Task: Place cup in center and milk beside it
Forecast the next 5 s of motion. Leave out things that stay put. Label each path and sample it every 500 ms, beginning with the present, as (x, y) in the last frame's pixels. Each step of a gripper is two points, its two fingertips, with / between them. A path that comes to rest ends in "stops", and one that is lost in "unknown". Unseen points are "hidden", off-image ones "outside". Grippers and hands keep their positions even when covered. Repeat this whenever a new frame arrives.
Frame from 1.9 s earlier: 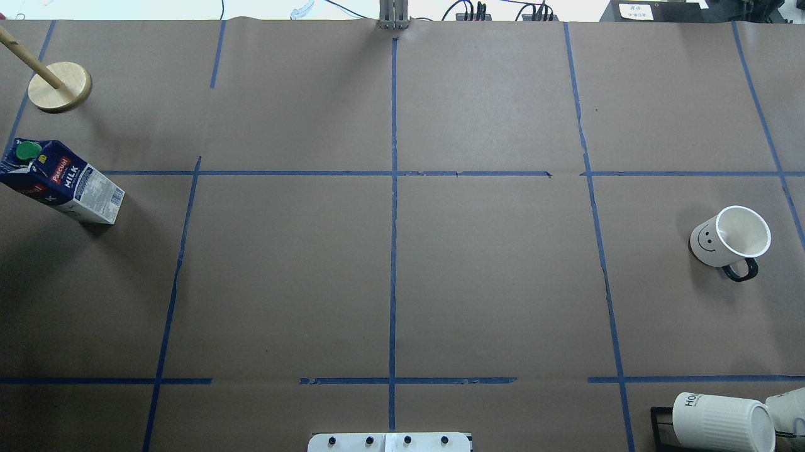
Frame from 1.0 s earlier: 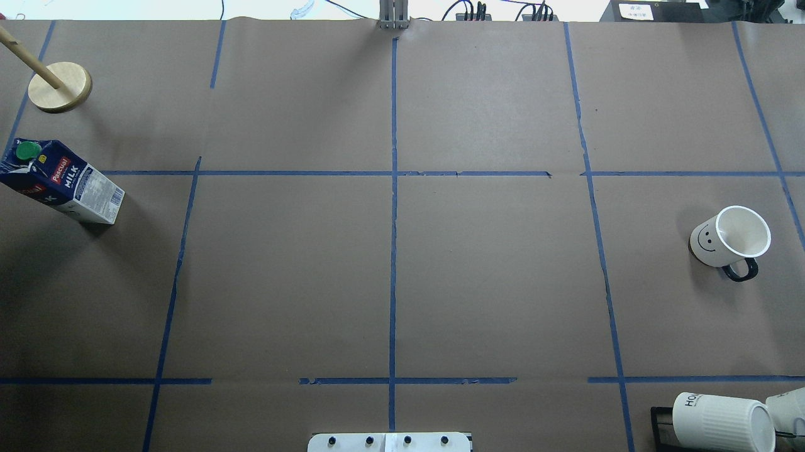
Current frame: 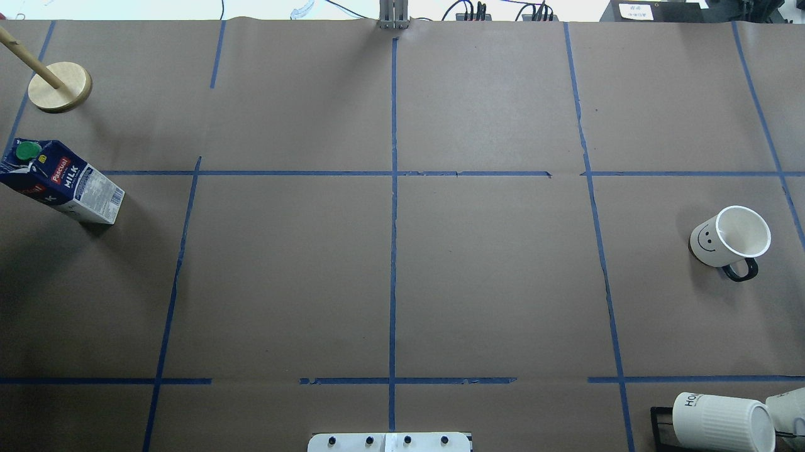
white mug with black handle: (729, 240) (729, 240) (729, 240) (729, 240) (729, 240) (728, 241) (694, 228) (623, 199) (502, 187) (435, 192) (427, 200)
robot's right gripper: outside (772, 188)/outside (740, 215)/(783, 208) (732, 236)/(775, 228) (733, 240)/(763, 233) (743, 238)/(745, 237) (724, 225)/(727, 224) (647, 187)/(650, 187) (523, 191)/(526, 191) (457, 197)/(460, 198) (448, 204)/(450, 204)

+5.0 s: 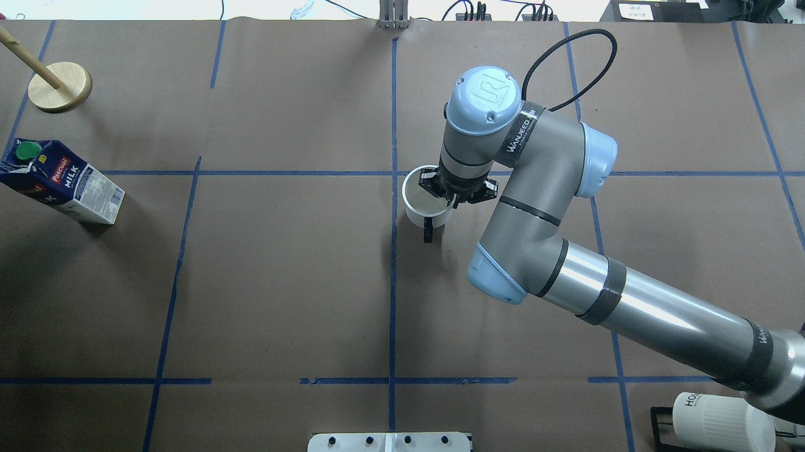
robot's left gripper: outside outside outside outside outside outside outside outside outside outside/(3, 105) (2, 108)/(52, 114)
robot's right gripper: (448, 204)/(451, 204) (442, 201)/(444, 202) (435, 199)/(438, 199) (435, 201)/(442, 202) (411, 187)/(452, 193) (444, 150)/(497, 154) (558, 106)/(610, 101) (705, 96)/(753, 85) outside outside outside

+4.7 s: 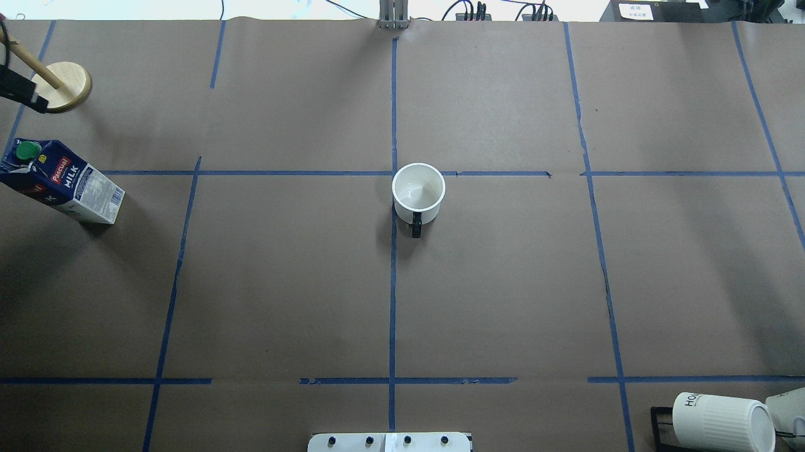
blue milk carton with green cap: (63, 182) (63, 182) (63, 182) (63, 182) (64, 182) (64, 182) (84, 162) (149, 152) (256, 159) (334, 169) (360, 180)
robot's left gripper: outside/(41, 105) outside/(47, 124) outside/(41, 142) (2, 151)/(52, 157) (17, 161)/(58, 167) (32, 164)/(54, 167) (49, 137)/(73, 140) (123, 128)/(149, 129) (242, 136)/(267, 136) (327, 148)/(351, 147) (344, 164)/(367, 163)

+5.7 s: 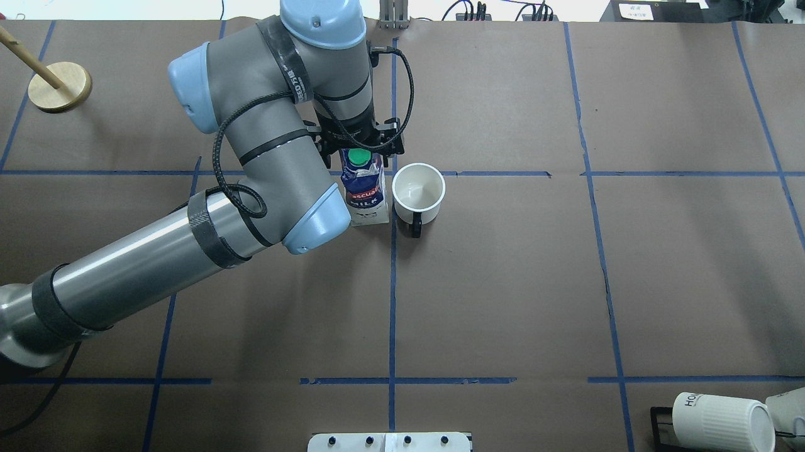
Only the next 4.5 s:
robot's left gripper: (331, 162)/(383, 161) (292, 138)/(348, 141) (131, 117)/(184, 132) outside/(32, 136) outside outside outside stops

